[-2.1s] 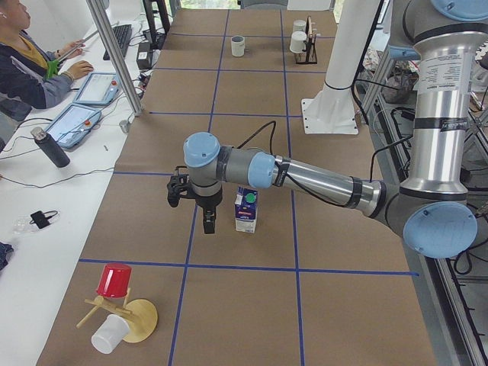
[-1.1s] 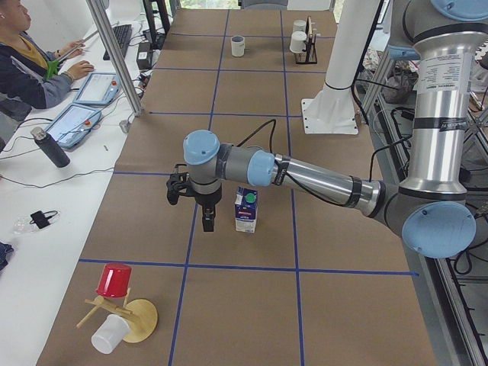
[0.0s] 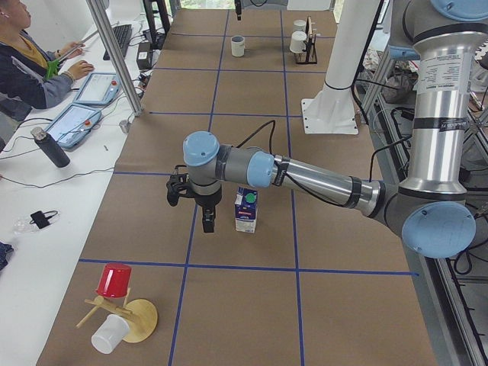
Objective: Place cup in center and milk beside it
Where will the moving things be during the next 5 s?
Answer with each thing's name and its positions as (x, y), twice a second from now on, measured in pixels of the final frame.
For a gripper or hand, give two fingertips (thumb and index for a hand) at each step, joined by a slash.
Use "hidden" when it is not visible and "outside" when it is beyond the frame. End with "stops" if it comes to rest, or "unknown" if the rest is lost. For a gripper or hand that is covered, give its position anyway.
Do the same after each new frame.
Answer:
white mug: (238, 47) (238, 47) (238, 47) (238, 47) (238, 47) (235, 51) (231, 56) (228, 61) (224, 74) (220, 88) (217, 102)
robot's right gripper: (239, 23)/(238, 16) (237, 25)/(235, 18) (231, 36)/(230, 29) (232, 41)/(231, 35) (235, 42)/(234, 35) (237, 44)/(236, 39) (236, 42)/(236, 42) (229, 50)/(229, 50) (226, 75)/(226, 75) (221, 92)/(222, 91) (219, 96)/(219, 96)

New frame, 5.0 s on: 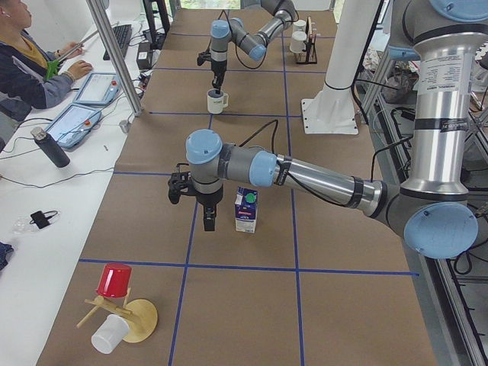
robot's left gripper: (211, 229)/(213, 204) (211, 229)/(212, 204) (211, 229)/(212, 204) (211, 228)/(212, 203) (210, 215)/(210, 190) (223, 203)/(219, 180) (230, 204)/(233, 182) (235, 208)/(239, 186) stops
robot's right gripper: (218, 96)/(219, 96) (220, 98)/(221, 98) (221, 99)/(222, 99) (220, 101)/(223, 96) (215, 82)/(220, 75) (218, 69)/(222, 63) (221, 68)/(224, 62) (222, 65)/(225, 58) (228, 46)/(229, 39) (236, 30)/(236, 23) (238, 28)/(237, 21)

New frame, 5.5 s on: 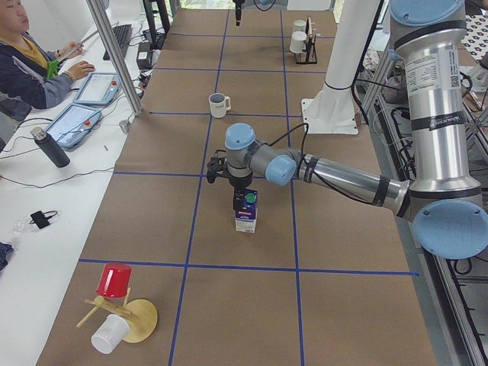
blue and white milk carton: (246, 210) (246, 210) (246, 209) (242, 203) (227, 171) (212, 140) (198, 109) (200, 108) stops
robot's left gripper: (238, 210)/(242, 189) (240, 210)/(243, 190) (240, 209)/(243, 192) (238, 203)/(241, 188) (217, 173)/(220, 158) (199, 127)/(200, 115) (193, 103)/(194, 93) (196, 100)/(197, 91) (198, 101)/(200, 92) (200, 101)/(201, 92) (200, 101)/(202, 88)

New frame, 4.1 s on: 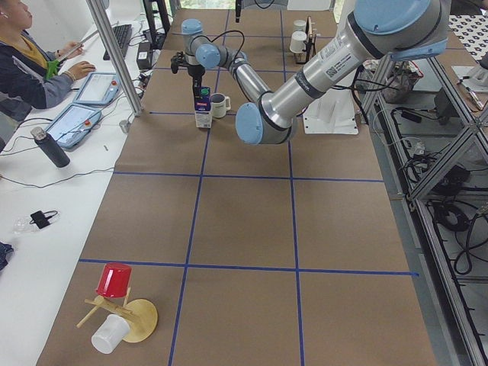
hand on the right: (83, 65)/(94, 66) (83, 65)/(94, 66) (83, 65)/(94, 66) (83, 65)/(94, 66) (83, 65)/(93, 66) (80, 64)/(90, 66) (68, 60)/(75, 65) (57, 60)/(61, 67) (52, 75)/(56, 79) (50, 79)/(55, 82) (49, 80)/(56, 82)
robot's left gripper: (199, 101)/(200, 92) (200, 101)/(201, 91) (200, 99)/(202, 87) (203, 110)/(205, 96) (201, 153)/(208, 138) (215, 201)/(222, 181) (218, 214)/(225, 191) (218, 218)/(224, 196) (219, 223)/(225, 200) stops

